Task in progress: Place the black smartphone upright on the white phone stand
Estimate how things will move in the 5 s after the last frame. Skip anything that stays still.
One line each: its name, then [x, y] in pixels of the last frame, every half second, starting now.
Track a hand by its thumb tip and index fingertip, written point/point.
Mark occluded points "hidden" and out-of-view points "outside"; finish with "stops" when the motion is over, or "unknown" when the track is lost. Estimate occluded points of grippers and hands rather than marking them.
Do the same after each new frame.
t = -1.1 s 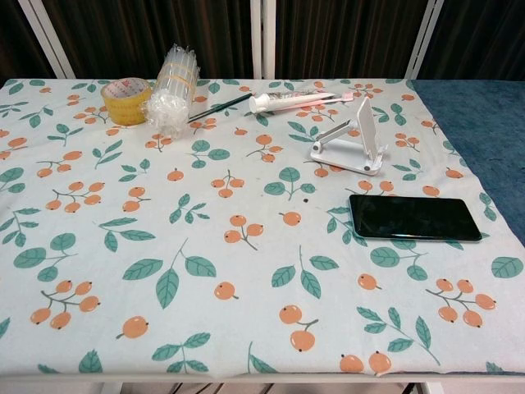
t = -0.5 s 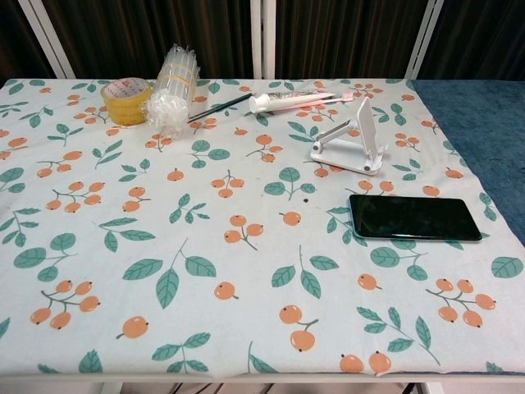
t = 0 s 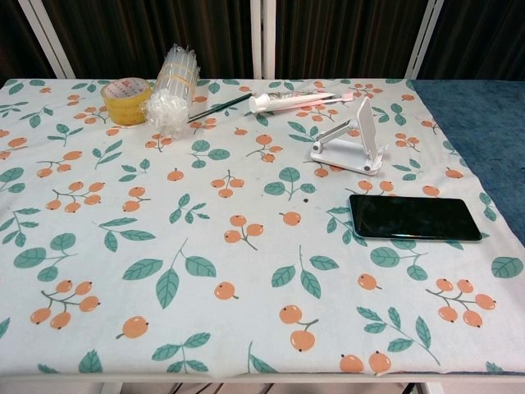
black smartphone: [414, 218] [414, 218] [414, 217] [414, 216] [415, 215] [416, 216] [411, 212] [408, 205] [407, 191] [409, 157] [409, 82]
right robot hand: outside [483, 232]/[441, 158] [421, 241]/[386, 175] [407, 240]/[377, 184] [408, 241]/[382, 191] [412, 241]/[386, 193] [408, 236]/[382, 189] [406, 230]/[382, 181] [406, 216]/[383, 163] [407, 183]/[386, 126] [402, 104]/[393, 45]

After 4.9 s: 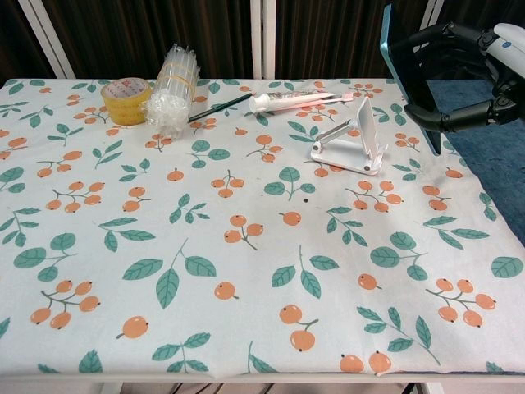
black smartphone: [412, 85] [399, 74] [395, 74] [384, 87] [377, 97] [376, 102] [376, 106] [374, 109] [372, 111] [369, 112] [367, 112]
right robot hand: [405, 108]/[392, 47] [390, 89]/[395, 39] [386, 85]/[392, 42] [376, 94]/[383, 56] [368, 103]/[376, 65] [368, 109]/[376, 72] [369, 112]/[376, 74] [366, 114]/[374, 77] [364, 117]/[372, 79] [361, 124]/[375, 78] [373, 126]/[399, 56]

